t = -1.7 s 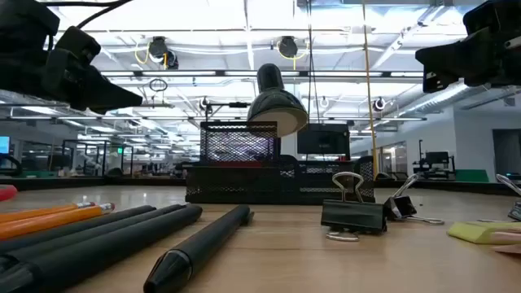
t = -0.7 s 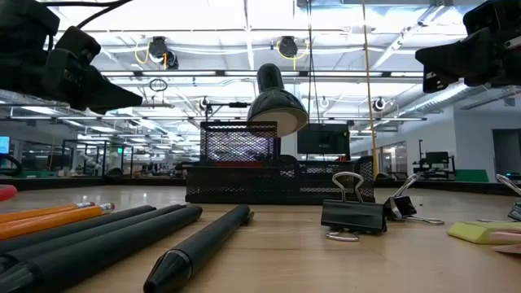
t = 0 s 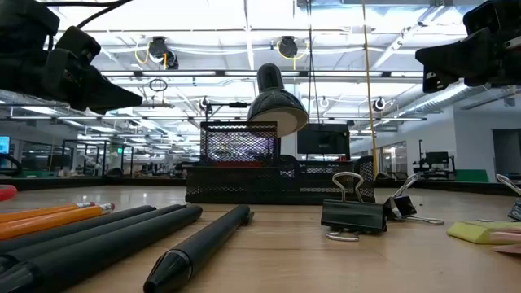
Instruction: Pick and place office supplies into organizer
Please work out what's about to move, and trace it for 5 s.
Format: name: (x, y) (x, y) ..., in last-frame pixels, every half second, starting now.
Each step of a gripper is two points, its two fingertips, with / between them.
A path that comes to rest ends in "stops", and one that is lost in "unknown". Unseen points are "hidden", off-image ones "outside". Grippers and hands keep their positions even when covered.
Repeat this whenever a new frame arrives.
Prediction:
robot's left gripper: (145, 101)/(144, 100) (145, 101)/(144, 100) (145, 101)/(144, 100) (145, 101)/(144, 100) (145, 101)/(144, 100) (145, 101)/(144, 100) (145, 101)/(144, 100) (146, 97)/(145, 96) (147, 90)/(146, 89) (149, 80)/(149, 79) (149, 79)/(149, 77)
robot's right gripper: (419, 61)/(419, 61) (419, 61)/(419, 61) (419, 61)/(419, 61) (419, 61)/(419, 61) (419, 61)/(419, 61) (419, 61)/(419, 61) (419, 60)/(419, 60) (419, 57)/(419, 57) (416, 53)/(416, 53) (408, 19)/(399, 25) outside

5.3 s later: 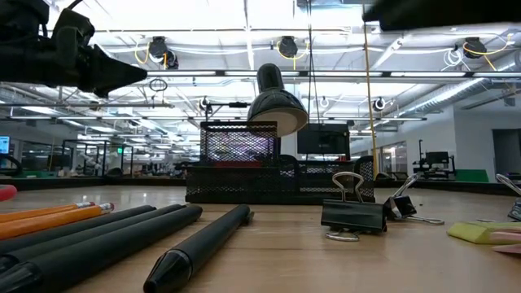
black binder clip: (404, 205) (404, 205) (404, 205) (404, 205) (407, 207) (346, 150) (249, 102) (234, 127) (234, 155) (243, 163) (248, 170)
robot's right gripper: (383, 28)/(368, 20) (416, 125)/(389, 111) (427, 166)/(399, 151) (418, 200)/(396, 182) (418, 200)/(404, 190) (367, 151)/(367, 150) (258, 91)/(258, 91) (247, 129)/(247, 129) (244, 141)/(244, 141) (253, 152)/(253, 152) (259, 157)/(259, 157)

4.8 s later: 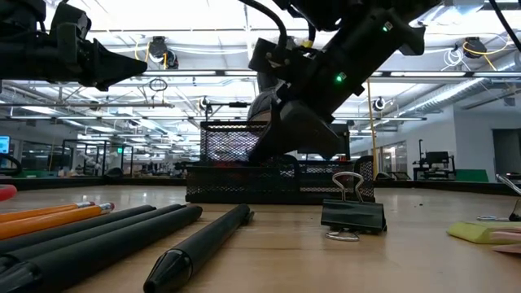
black binder clip: (248, 168) (247, 172) (247, 175) (247, 175) (247, 176) (247, 176) (252, 178) (260, 180) (265, 182) stops
black mesh desk organizer: (277, 169) (278, 169) (278, 169) (278, 169) (278, 169) (278, 169) (285, 169) (296, 169) (303, 169) stops
robot's right gripper: (257, 156)/(257, 156) (259, 159)/(259, 159) (260, 168)/(260, 167) (268, 174)/(268, 174) (270, 178)/(270, 178) (272, 182)/(272, 182) (273, 178)/(273, 177) (273, 179)/(273, 178) (278, 82)/(278, 81) (373, 17)/(359, 23) outside/(507, 113)

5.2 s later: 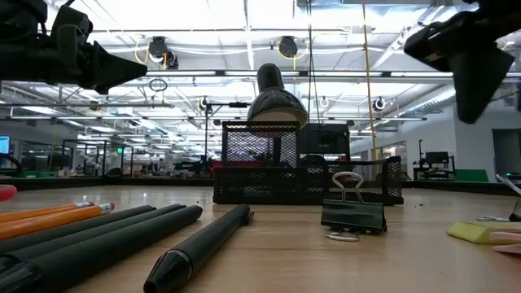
black binder clip: (515, 206) (515, 206) (515, 205) (500, 196) (410, 155) (263, 108) (260, 155) (269, 165) (277, 182) stops
robot's right gripper: outside/(472, 118) (519, 166)/(474, 174) outside/(498, 189) outside (413, 127)/(413, 127) (280, 101)/(280, 101) (275, 147)/(275, 147) (283, 158)/(283, 157) (278, 139)/(276, 137) (290, 73)/(288, 75) (352, 100)/(326, 118)

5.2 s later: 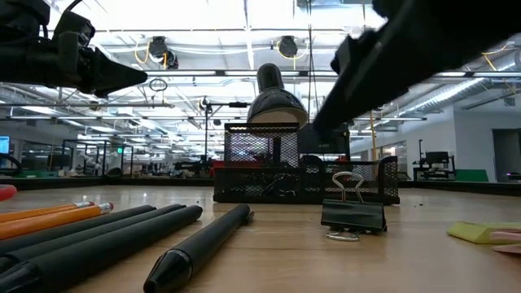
black binder clip: (353, 213) (353, 213) (351, 213) (341, 210) (326, 201) (254, 126) (253, 137) (267, 160) (271, 165) (275, 171) (276, 172)
robot's right gripper: (359, 109)/(328, 128) (359, 179)/(334, 177) (367, 205)/(352, 200) (351, 192)/(340, 190) (339, 190)/(338, 190) (247, 84)/(247, 84) (256, 126)/(256, 126) (274, 150)/(274, 150) (279, 157)/(279, 157) (272, 153)/(274, 150) (259, 125)/(262, 123)

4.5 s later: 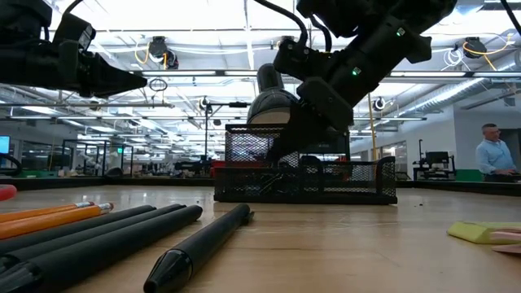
yellow eraser: (488, 232) (488, 232) (488, 232) (488, 232) (488, 232) (488, 232) (469, 229) (390, 216) (379, 216) stops
robot's right gripper: (272, 153)/(274, 150) (259, 125)/(262, 123) outside/(305, 21) (470, 84)/(412, 104) (505, 165)/(446, 166) outside/(484, 221) outside/(493, 223) (399, 180)/(398, 180) (386, 157)/(379, 158) (398, 179)/(352, 175) (392, 195)/(352, 191)

